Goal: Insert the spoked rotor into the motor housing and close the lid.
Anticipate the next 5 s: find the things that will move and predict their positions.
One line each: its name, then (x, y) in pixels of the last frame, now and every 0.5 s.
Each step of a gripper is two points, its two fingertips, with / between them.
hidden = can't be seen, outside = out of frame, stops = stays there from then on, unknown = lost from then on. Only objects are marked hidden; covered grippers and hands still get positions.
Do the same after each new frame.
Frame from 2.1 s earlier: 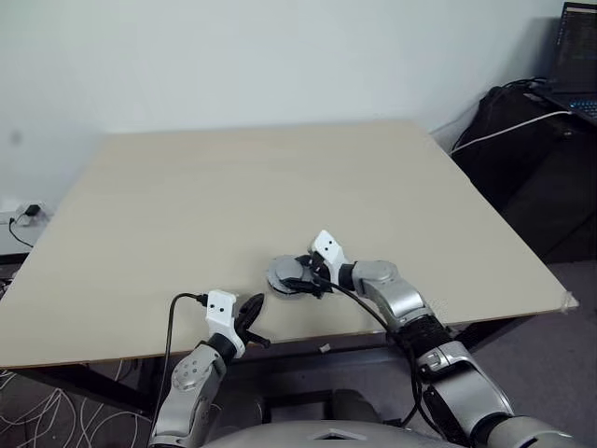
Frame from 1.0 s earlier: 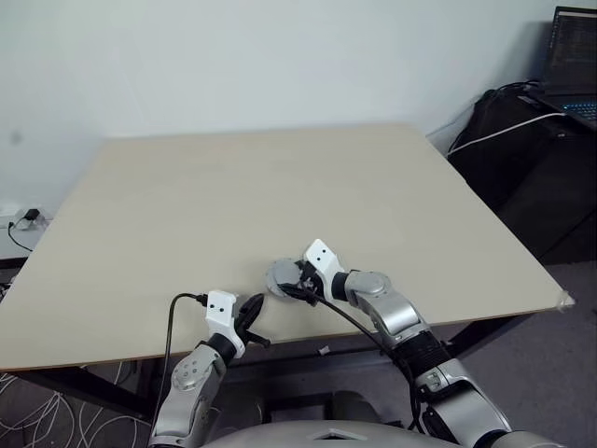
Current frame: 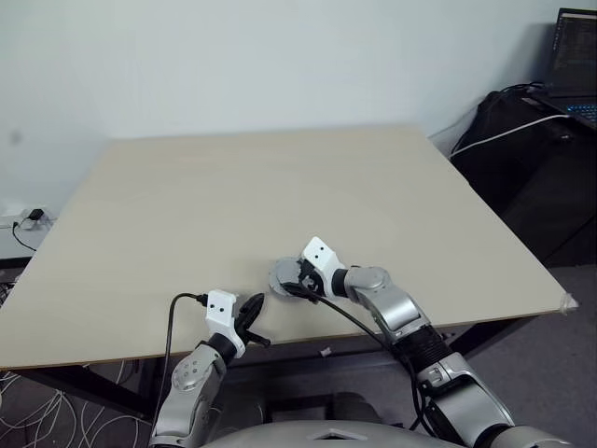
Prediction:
left gripper: (261, 294)/(264, 295) (261, 294)/(264, 295) (261, 286)/(264, 287) (260, 266)/(263, 267) (269, 263)/(271, 265) (275, 266)/(277, 268) (277, 267)/(280, 270) (279, 267)/(281, 269) stops
right gripper: (280, 284)/(298, 260) (281, 285)/(299, 262) (281, 286)/(299, 262) (280, 286)/(298, 263) (280, 287)/(298, 263) (279, 290)/(301, 263) (279, 291)/(304, 263) (280, 265)/(306, 243) (299, 272)/(326, 267) (303, 279)/(322, 283) (300, 277)/(316, 287)

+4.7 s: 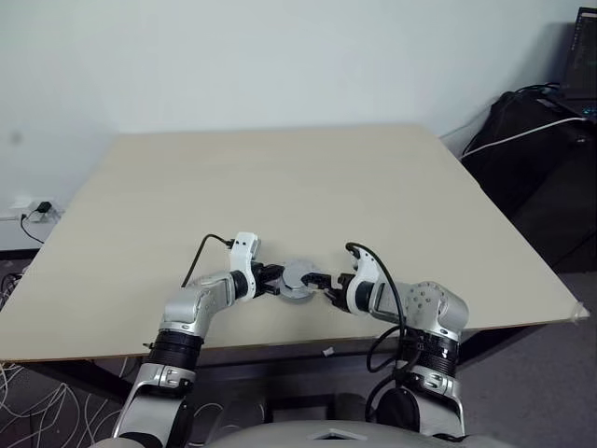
round gray lid: (298, 276) (297, 276) (295, 276) (292, 275) (285, 274) (286, 273) (286, 271) (285, 267) (282, 255) (269, 241) (255, 245)
gray motor housing: (298, 282) (297, 282) (295, 281) (292, 281) (285, 279) (285, 279) (285, 277) (285, 273) (282, 261) (269, 248) (255, 252)
left gripper: (283, 266)/(285, 268) (281, 266)/(283, 267) (280, 265)/(282, 267) (277, 265)/(280, 267) (268, 262)/(271, 265) (268, 262)/(271, 265) (269, 262)/(271, 265) (282, 233)/(286, 233) (243, 272)/(243, 275) (251, 271)/(255, 289) (243, 259)/(253, 275)
right gripper: (301, 279)/(318, 287) (298, 275)/(315, 287) (295, 271)/(312, 287) (290, 269)/(308, 287) (283, 269)/(298, 292) (287, 277)/(296, 290) (291, 275)/(298, 287) (293, 270)/(300, 281) (293, 258)/(299, 270) (281, 245)/(288, 259) (268, 248)/(277, 262)

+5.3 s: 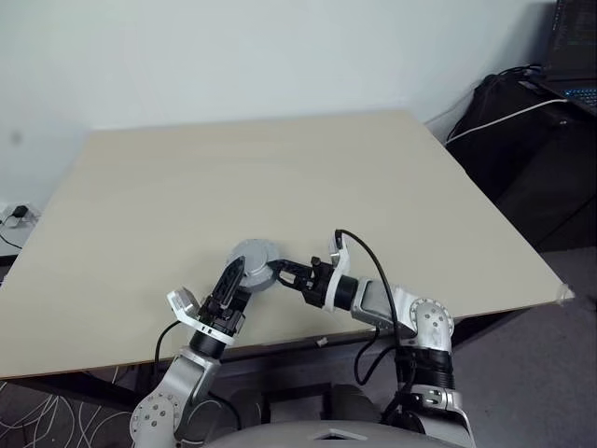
round gray lid: (254, 259) (246, 262) (246, 261) (235, 249) (224, 236) (213, 231) (211, 236) (209, 241) stops
gray motor housing: (254, 267) (246, 270) (246, 269) (235, 255) (224, 242) (214, 236) (211, 241) (209, 246) stops
left gripper: (243, 256)/(253, 285) (240, 260)/(246, 285) (239, 259)/(245, 284) (229, 245)/(234, 267) (219, 230)/(222, 250) (209, 223)/(211, 242) (200, 240)/(201, 254) (191, 257)/(192, 267) (195, 269)/(225, 269) (194, 273)/(234, 274) (196, 273)/(235, 275)
right gripper: (267, 263)/(275, 277) (260, 269)/(267, 283) (260, 258)/(268, 277) (273, 265)/(287, 274) (285, 272)/(307, 270) (296, 278)/(323, 267) (294, 277)/(322, 266) (292, 276)/(321, 266) (314, 276)/(348, 264) (339, 278)/(377, 270) (343, 274)/(382, 269)

